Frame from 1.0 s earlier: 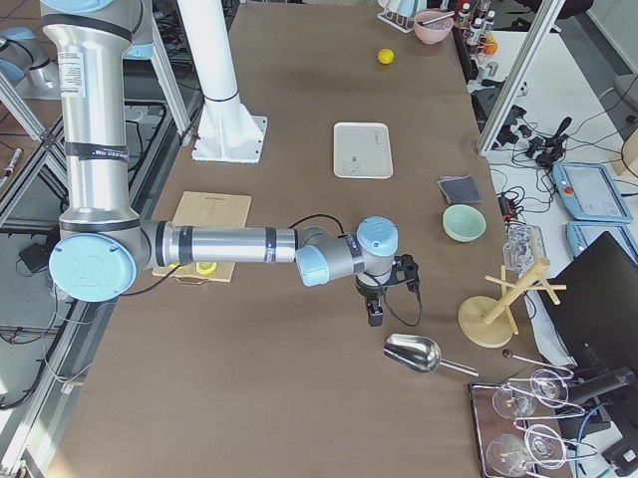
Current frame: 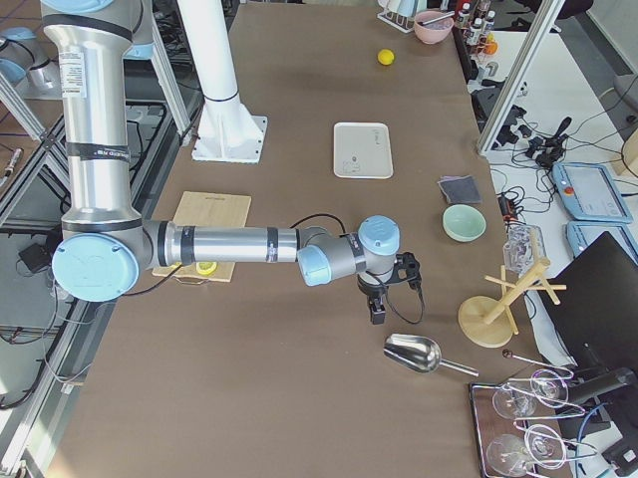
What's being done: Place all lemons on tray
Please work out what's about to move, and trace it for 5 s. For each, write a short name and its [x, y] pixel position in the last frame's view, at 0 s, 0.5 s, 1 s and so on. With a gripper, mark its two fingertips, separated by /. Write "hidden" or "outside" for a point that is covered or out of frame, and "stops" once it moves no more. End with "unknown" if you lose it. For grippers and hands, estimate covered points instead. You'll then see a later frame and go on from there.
green lime: hidden hidden hidden hidden [365, 232] [365, 232] [365, 232] [365, 232] [365, 232] [361, 213] [355, 187]
left gripper: [377, 324]/[379, 319] [376, 313]/[379, 309] [376, 303]/[379, 299] [377, 279]/[383, 275] [380, 251]/[388, 247] [371, 231]/[382, 229] [363, 222]/[380, 225] [356, 224]/[380, 232] [357, 227]/[376, 234] [355, 210]/[370, 217] [351, 186]/[363, 192]
right gripper: outside outside outside outside outside [364, 17]/[366, 15] [364, 20]/[367, 18] [365, 26]/[371, 22] [367, 32]/[379, 25] [371, 40]/[385, 33] [376, 49]/[389, 42]

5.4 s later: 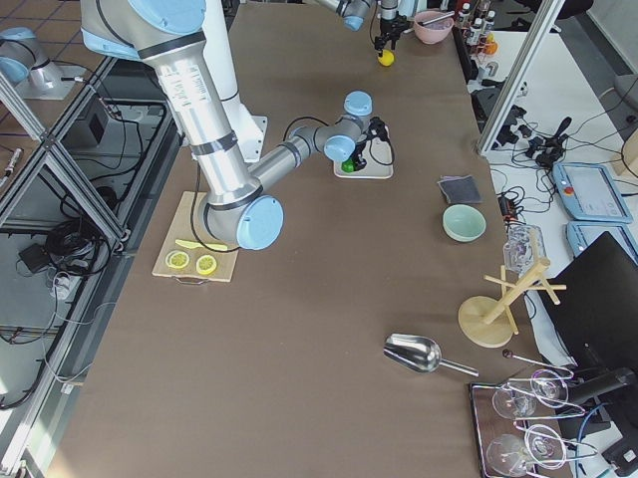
yellow lemon: [386, 57] [385, 63] [385, 69] [373, 94] [364, 114] [362, 124] [360, 134] stops
left gripper: [348, 164]/[357, 170] [348, 160]/[356, 167] [349, 156]/[354, 163] [354, 151]/[359, 164] [361, 165]/[366, 179] [367, 194]/[371, 204] [374, 224]/[375, 229] [371, 260]/[372, 264] [364, 299]/[364, 304] [357, 334]/[357, 339] [353, 341]/[353, 346]
right gripper: [380, 57]/[393, 50] [382, 63]/[390, 56] [383, 69]/[388, 63] [372, 93]/[374, 87] [365, 98]/[367, 92] [367, 84]/[369, 79] [368, 71]/[370, 66] outside outside outside outside

